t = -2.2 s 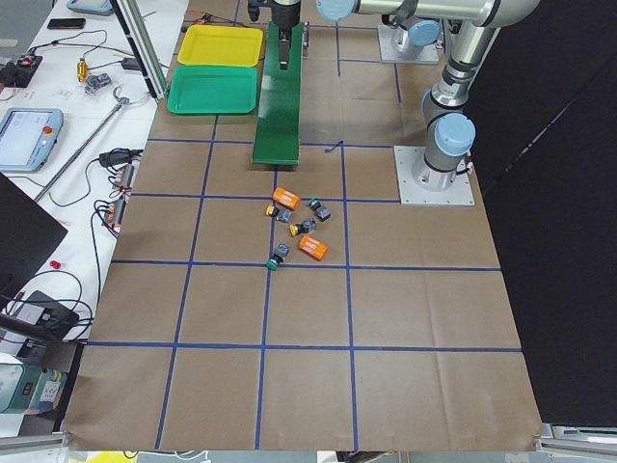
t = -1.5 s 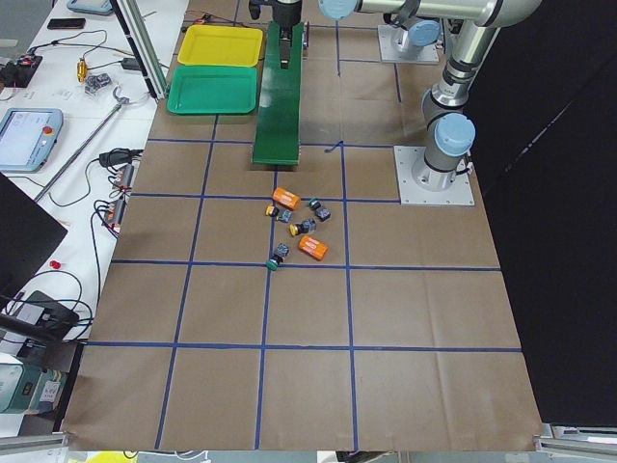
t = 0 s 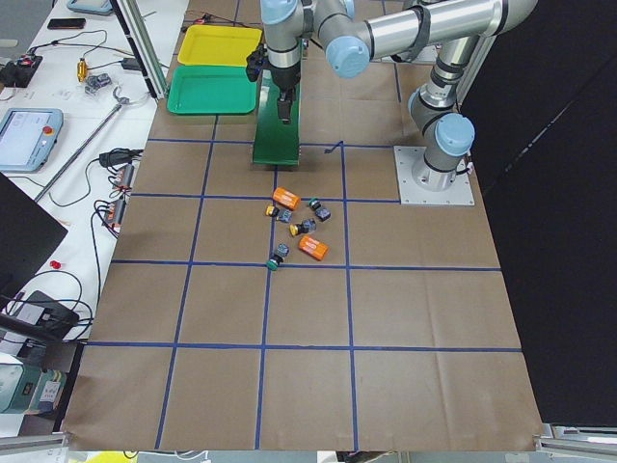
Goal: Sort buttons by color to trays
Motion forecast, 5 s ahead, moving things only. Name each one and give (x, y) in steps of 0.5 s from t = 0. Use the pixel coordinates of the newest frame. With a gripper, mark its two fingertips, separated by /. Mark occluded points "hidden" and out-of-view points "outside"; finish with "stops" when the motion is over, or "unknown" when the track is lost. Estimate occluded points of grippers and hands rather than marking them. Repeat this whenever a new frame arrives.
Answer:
orange cylinder: (286, 198) (286, 198) (286, 198) (286, 198) (286, 198) (285, 191) (283, 181) (281, 171) (282, 149) (282, 144) (282, 138)
robot's left gripper: (287, 119)/(292, 98) (287, 161)/(297, 139) (278, 188)/(295, 169) (275, 203)/(293, 187) (281, 209)/(298, 193) (283, 208)/(295, 196) (280, 203)/(289, 194) (275, 171)/(286, 165) (277, 146)/(290, 144) stops
robot's right gripper: outside outside outside outside outside outside outside outside (313, 5)/outside (312, 11)/(289, 9) (308, 10)/(285, 9)

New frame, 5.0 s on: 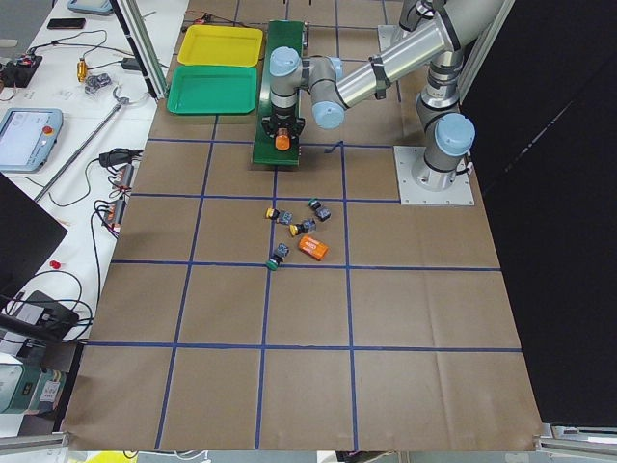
orange cylinder: (282, 138) (280, 134) hidden hidden (282, 104) (283, 97) (284, 85) (285, 78) (286, 70) (286, 65) hidden
yellow push button: (279, 215) (279, 215) (279, 215) (279, 215) (279, 215) (279, 215) (279, 215) (278, 201) (277, 186) (276, 167) (277, 135)
robot's left gripper: (277, 142)/(290, 143) (269, 139)/(292, 140) (262, 160)/(289, 157) (266, 202)/(290, 191) (273, 219)/(291, 202) (277, 223)/(291, 204) (279, 224)/(290, 207) (280, 220)/(286, 212) (277, 205)/(284, 197) (270, 170)/(281, 167) (271, 138)/(282, 139)

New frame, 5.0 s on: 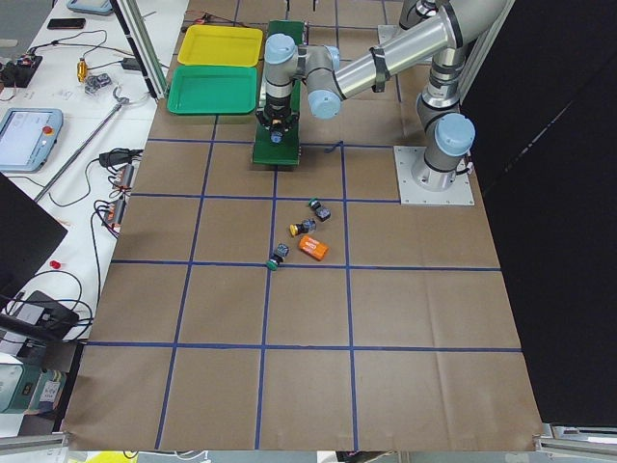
orange cylinder: hidden hidden hidden (289, 31) (289, 26) hidden hidden hidden hidden (299, 14) (302, 14)
yellow push button: (277, 132) hidden hidden hidden (280, 103) (281, 94) (282, 85) (283, 78) (283, 72) (279, 62) (272, 50)
green push button: (320, 209) (320, 209) (320, 209) (320, 209) (320, 209) (320, 209) (319, 211) (311, 207) (294, 191) (283, 166) (281, 149)
robot's left gripper: (272, 136)/(283, 137) (274, 131)/(285, 132) (267, 131)/(291, 133) (271, 162)/(297, 158) (300, 199)/(324, 191) (311, 211)/(335, 203) (312, 215)/(329, 209) (308, 214)/(319, 211) (279, 180)/(291, 179) (272, 148)/(283, 148) (275, 134)/(286, 134)
robot's right gripper: (312, 16)/(289, 16) (312, 17)/(290, 17) (313, 17)/(290, 17) (312, 18)/(290, 17) (311, 19)/(289, 19) (303, 36)/(281, 34) (301, 62)/(279, 59) (300, 75)/(278, 72) (296, 69)/(274, 67) (294, 65)/(277, 64) (287, 59)/(279, 58)

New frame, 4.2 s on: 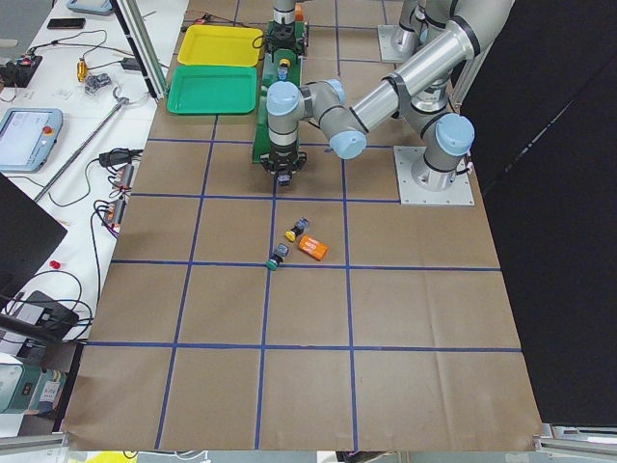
yellow push button: (283, 69) (276, 57) (269, 45) (261, 33) (247, 43) (237, 50) stops
green push button: (283, 176) (282, 159) (281, 143) (280, 127) hidden hidden hidden (281, 86) (282, 81) (283, 72) (283, 64)
robot's left gripper: (272, 165)/(284, 165) (273, 139)/(285, 140) (275, 134)/(287, 134) (266, 133)/(291, 132) (263, 172)/(290, 165) (273, 205)/(298, 194) (291, 214)/(318, 213) (300, 216)/(326, 223) (295, 219)/(319, 228) (294, 224)/(311, 231) (287, 223)/(296, 225)
robot's right gripper: (295, 67)/(274, 65) (291, 64)/(279, 63) (285, 52)/(277, 52) (266, 39)/(258, 38) (246, 42)/(237, 39) (251, 36)/(231, 30) (271, 34)/(249, 31) (291, 52)/(269, 49) (297, 71)/(275, 69) (293, 74)/(271, 74) (288, 65)/(268, 64)

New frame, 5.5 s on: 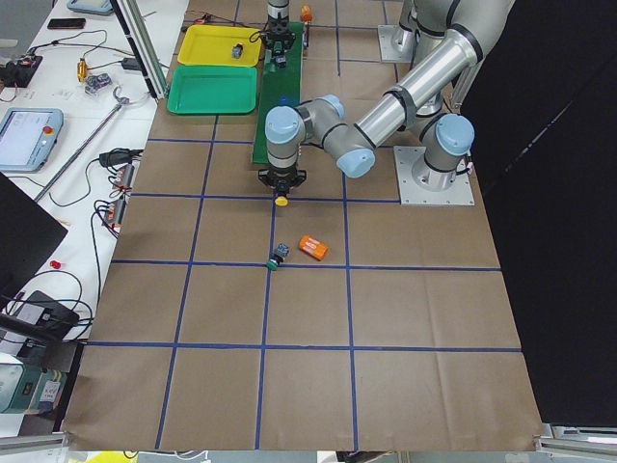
green push button: (280, 57) (265, 60) (250, 63) (236, 66) (240, 73) (245, 79) stops
yellow push button: (281, 194) (281, 174) (280, 154) (280, 134) hidden hidden hidden (282, 95) (283, 88) (284, 78) (284, 71)
orange cylinder: (312, 247) (312, 247) (312, 247) (312, 247) (312, 247) (312, 247) (312, 247) (312, 247) (312, 247) (302, 227) (286, 194)
robot's left gripper: (277, 186)/(287, 186) (275, 152)/(285, 151) (279, 138)/(287, 137) (273, 133)/(287, 133) (261, 140)/(285, 139) (265, 185)/(289, 178) (286, 238)/(305, 221) (300, 256)/(316, 236) (308, 252)/(319, 238) (300, 246)/(310, 235) (278, 200)/(290, 193)
robot's right gripper: (281, 61)/(272, 61) (268, 44)/(259, 43) (245, 50)/(236, 48) (241, 72)/(227, 69) (243, 65)/(222, 60) (261, 45)/(240, 42) (287, 36)/(265, 35) (294, 49)/(271, 49) (298, 67)/(276, 67) (299, 74)/(277, 72) (295, 72)/(273, 71)

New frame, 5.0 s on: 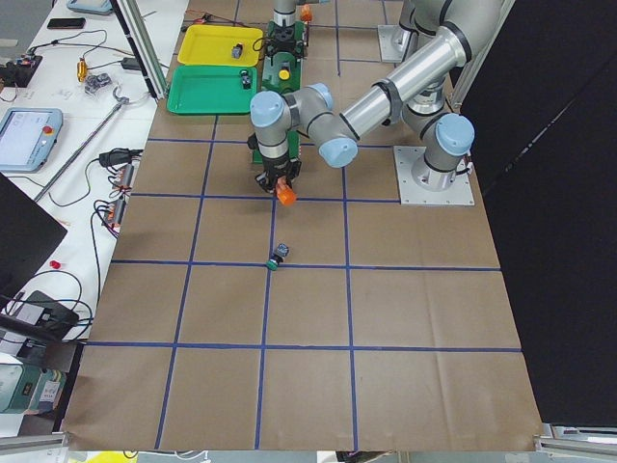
yellow push button: (284, 70) hidden hidden hidden (229, 31) (220, 36) (205, 45) stops
orange cylinder: (284, 192) (282, 159) (280, 136) (280, 137) (280, 132) hidden hidden hidden hidden (284, 85) (284, 76)
robot's left gripper: (276, 196)/(289, 189) (271, 149)/(285, 147) (274, 137)/(287, 136) (275, 139)/(288, 138) (268, 136)/(291, 134) (259, 156)/(285, 152) (255, 207)/(282, 198) (258, 238)/(287, 235) (265, 251)/(293, 254) (271, 252)/(294, 257) (271, 252)/(283, 255)
robot's right gripper: (294, 72)/(273, 70) (289, 66)/(272, 65) (283, 61)/(276, 61) (274, 51)/(266, 51) (241, 43)/(233, 42) (223, 39)/(213, 37) (229, 26)/(208, 22) (259, 13)/(237, 13) (288, 20)/(266, 22) (297, 25)/(274, 25) (297, 26)/(275, 26)

